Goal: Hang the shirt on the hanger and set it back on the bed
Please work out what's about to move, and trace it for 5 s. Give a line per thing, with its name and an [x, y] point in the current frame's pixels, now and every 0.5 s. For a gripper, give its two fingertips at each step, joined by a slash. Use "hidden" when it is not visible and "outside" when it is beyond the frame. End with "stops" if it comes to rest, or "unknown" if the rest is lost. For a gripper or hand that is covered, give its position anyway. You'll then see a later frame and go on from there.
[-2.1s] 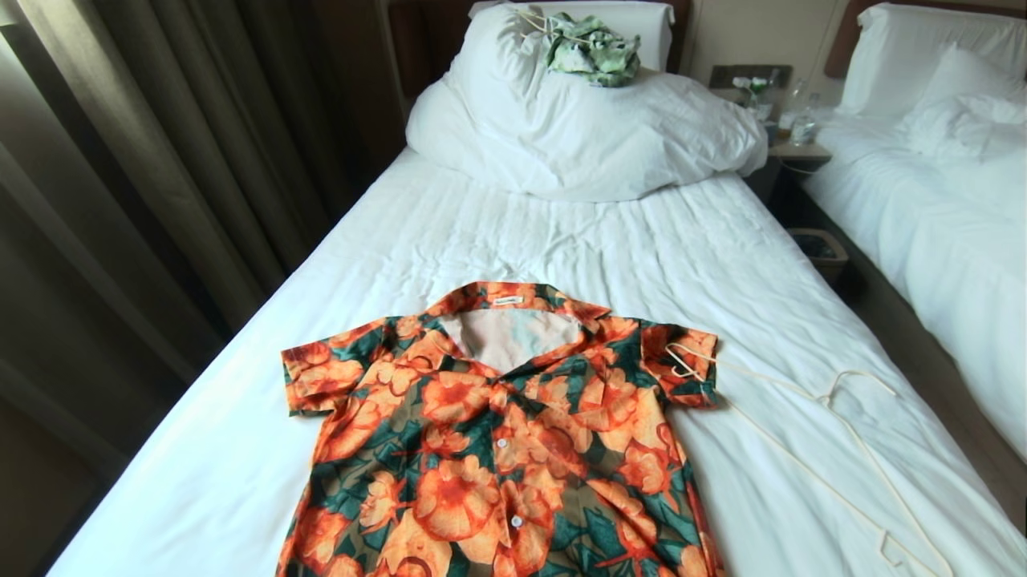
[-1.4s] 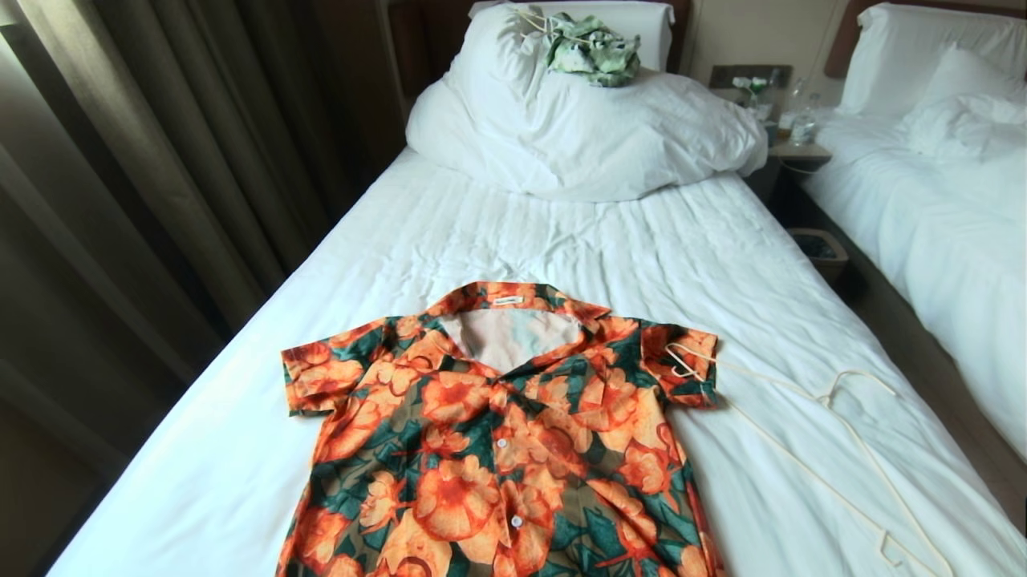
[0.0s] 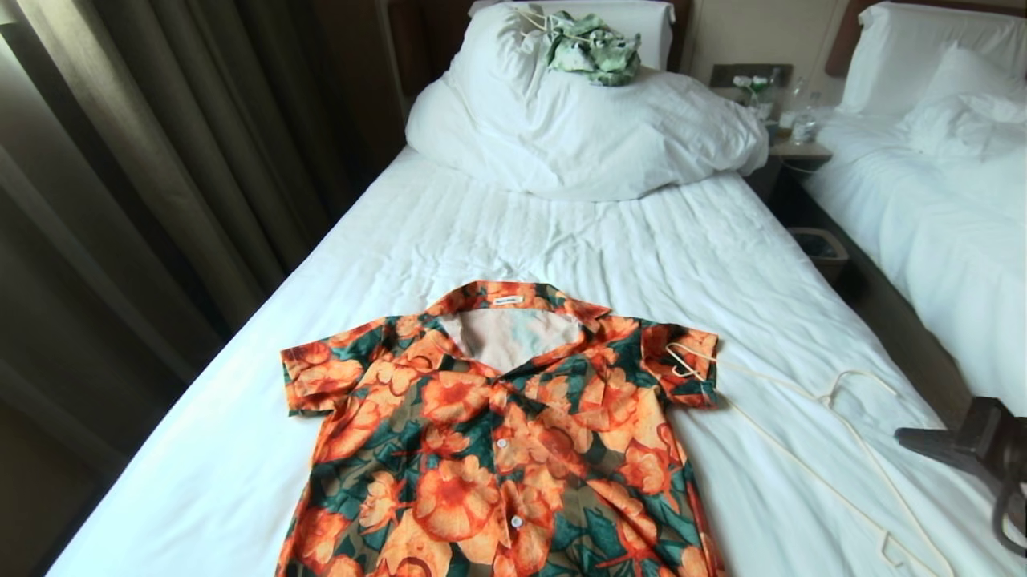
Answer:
robot's right gripper: [905, 439]/[906, 440] [872, 434]/[887, 448] [850, 406]/[888, 446] [839, 411]/[884, 460] [836, 431]/[888, 478] [854, 421]/[908, 470] [848, 432]/[900, 482] [840, 430]/[888, 472] [832, 406]/[856, 444] [832, 402]/[844, 443] [845, 410]/[866, 455]

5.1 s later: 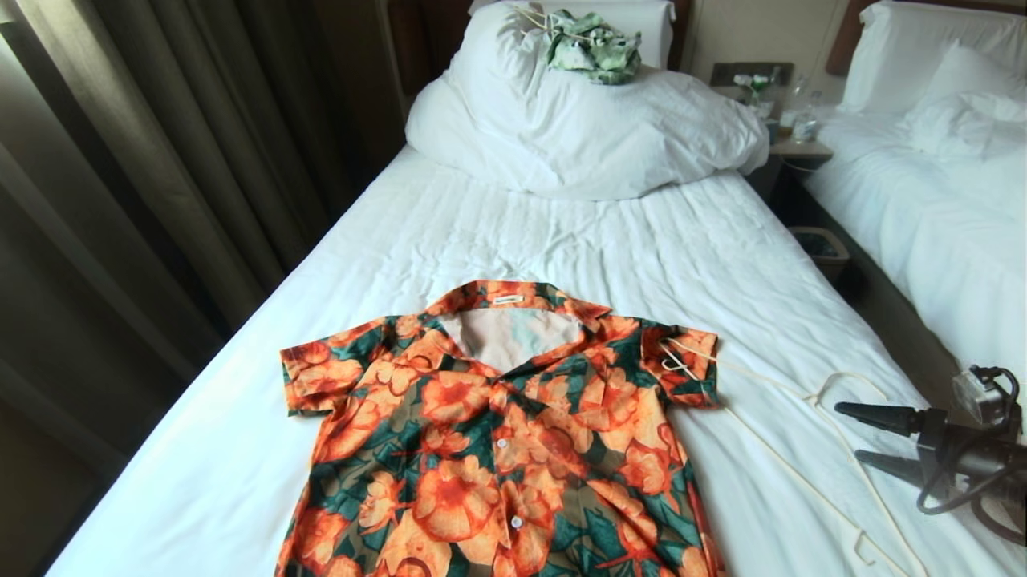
cream wire hanger: [802, 438] [800, 437] [791, 436] [789, 436] [788, 436] [788, 433] [793, 422] [810, 397] [826, 353] [841, 309] [832, 286]
robot's right gripper: [840, 411]/[863, 456] [816, 425]/[836, 461] [808, 426]/[821, 453] [799, 436]/[813, 453] [794, 417]/[802, 447] [795, 415]/[800, 438] [797, 425]/[797, 427] [822, 395]/[822, 396] [858, 327]/[857, 329] [905, 294]/[902, 296] [900, 291]/[897, 290]

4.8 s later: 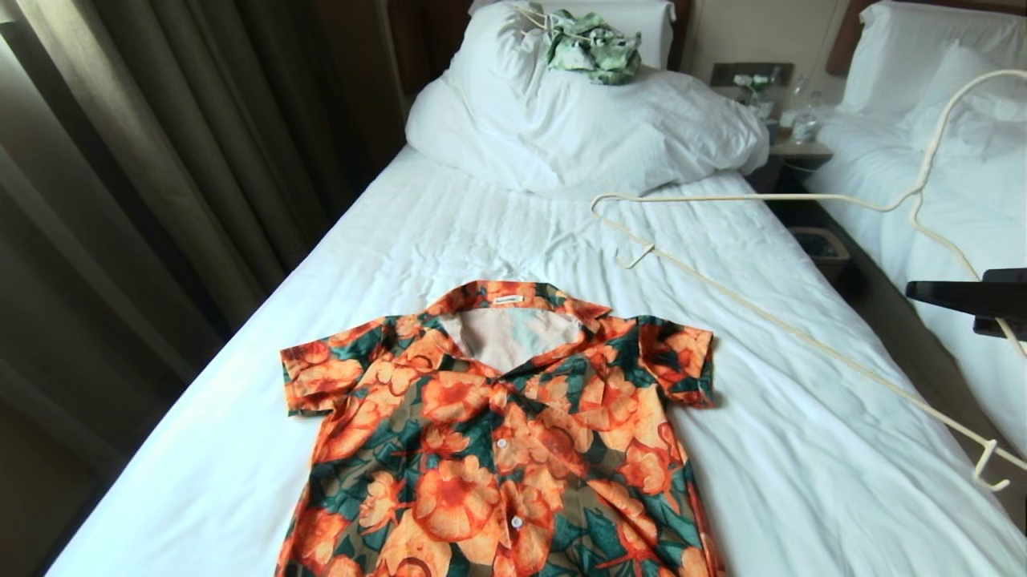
cream wire hanger: [850, 282] [805, 293] [765, 275] [734, 273] [731, 324] [801, 324] [823, 317] [820, 316] stops
robot's left gripper: outside outside outside outside outside outside [344, 420]/[345, 420] [429, 306]/[432, 305] [424, 323]/[454, 319] [417, 334]/[456, 328] [434, 330]/[477, 322]
robot's right gripper: [907, 287]/[903, 287] [858, 315]/[855, 313] [791, 292]/[790, 291] [733, 292]/[734, 291] [763, 343]/[762, 341] [841, 341]/[839, 338] [851, 330]/[850, 328] stops

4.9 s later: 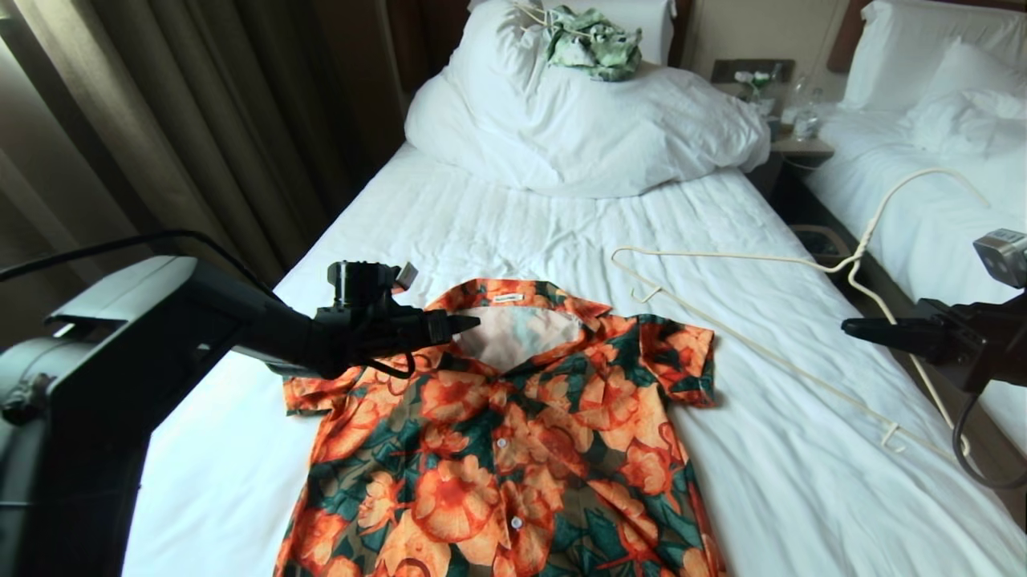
orange floral shirt: [499, 446] [499, 446] [499, 446] [506, 448] [512, 451] [515, 453] [515, 455] [526, 456] [537, 456] [545, 458] [553, 464]
cream wire hanger: [814, 316] [810, 318] [804, 321] [772, 341] [740, 362] [729, 368] [733, 364] [732, 364] [731, 364] [722, 369] [710, 385]
robot's left gripper: [434, 331]/[476, 323] [443, 325]/[465, 322] [450, 317]/[451, 317] [466, 281]/[467, 281] [536, 279]/[537, 279] [565, 280]/[566, 280] [555, 291]/[556, 292] [589, 293]/[590, 294] [623, 279]/[625, 279] [687, 279]/[689, 279] [761, 309]/[763, 310]
robot's right gripper: [845, 326]/[844, 325] [840, 328]/[839, 327] [833, 330]/[831, 329] [801, 349]/[800, 347] [769, 370]/[767, 369] [753, 382]/[751, 381] [764, 373]/[763, 371] [762, 374]/[760, 373] [759, 376]/[757, 374] [755, 382]/[753, 380] [740, 403]/[738, 401]

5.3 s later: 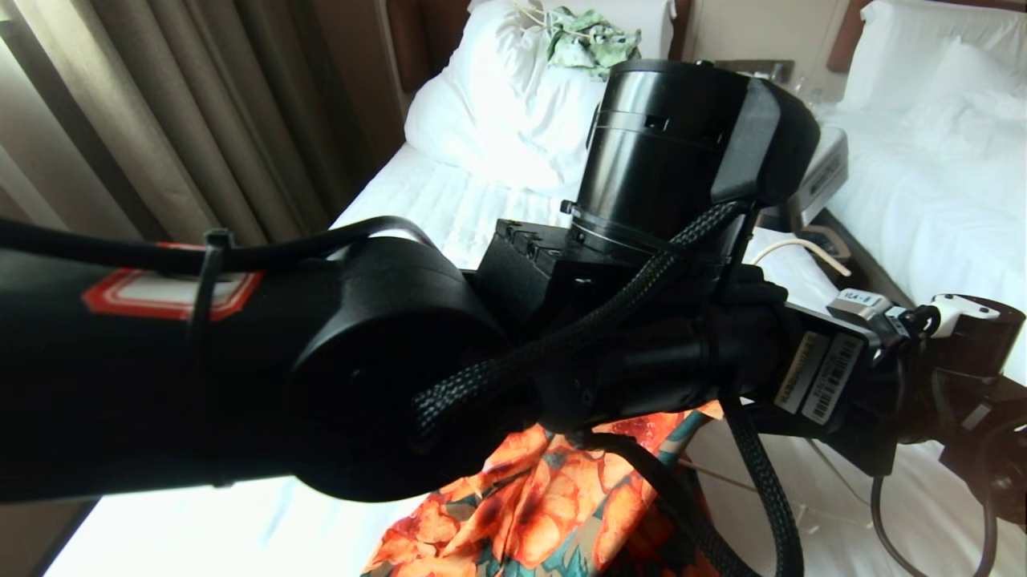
orange floral shirt: [558, 470] [576, 476] [593, 480] [607, 471] [615, 463] [617, 460] [611, 461] [598, 469] [582, 481] [564, 493] [531, 505]
cream wire hanger: [706, 394] [703, 414] [706, 414] [733, 393] [734, 379] [726, 374] [722, 377] [702, 394] [684, 414] [666, 423] [624, 426]
robot's left gripper: [804, 328]/[807, 330] [868, 361]/[872, 363] [839, 364]/[905, 400] [789, 376]/[913, 454] [769, 444]/[903, 554] [719, 478]/outside [661, 412]/[696, 440] [579, 310]/[608, 331] [602, 303]/[677, 366] [575, 330]/[666, 425] [540, 339]/[627, 453]
robot's right gripper: [734, 420]/[731, 417] [722, 447]/[719, 444] [723, 444]/[720, 441] [738, 414]/[735, 411] [743, 403]/[741, 400] [752, 391]/[749, 388] [748, 397]/[745, 394] [733, 419]/[730, 416] [723, 438]/[720, 435] [714, 453]/[710, 449] [681, 456]/[677, 452]

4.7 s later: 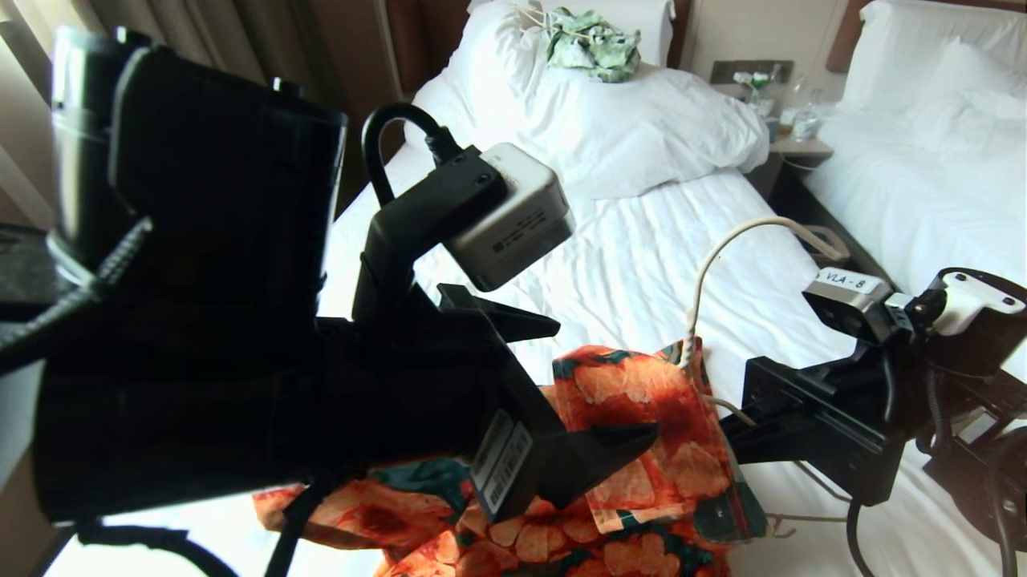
orange floral shirt: [546, 500] [518, 509] [526, 512] [521, 517] [518, 518] [523, 508] [527, 490] [522, 469] [499, 442] [476, 415] [488, 417]
cream wire hanger: [639, 420] [612, 432] [610, 435] [608, 440] [607, 438] [594, 414] [568, 375] [540, 333] [509, 285] [479, 237] [493, 237]
robot's left gripper: [551, 326]/[643, 432] [545, 344]/[632, 462] [576, 352]/[664, 467] [620, 403]/[641, 430] [628, 407]/[639, 422] [622, 389]/[629, 397] [580, 357]/[586, 363] [556, 327]/[562, 332] [502, 264]/[509, 268] [502, 213]/[509, 216] [523, 206]/[529, 209]
robot's right gripper: [696, 448]/[692, 444] [679, 465]/[674, 460] [678, 466]/[674, 461] [680, 462]/[676, 457] [687, 447]/[681, 442] [735, 431]/[685, 381] [888, 260]/[816, 251] [936, 150]/[856, 199] [892, 163]/[876, 181] [853, 208]/[852, 209] [810, 207]/[810, 208]

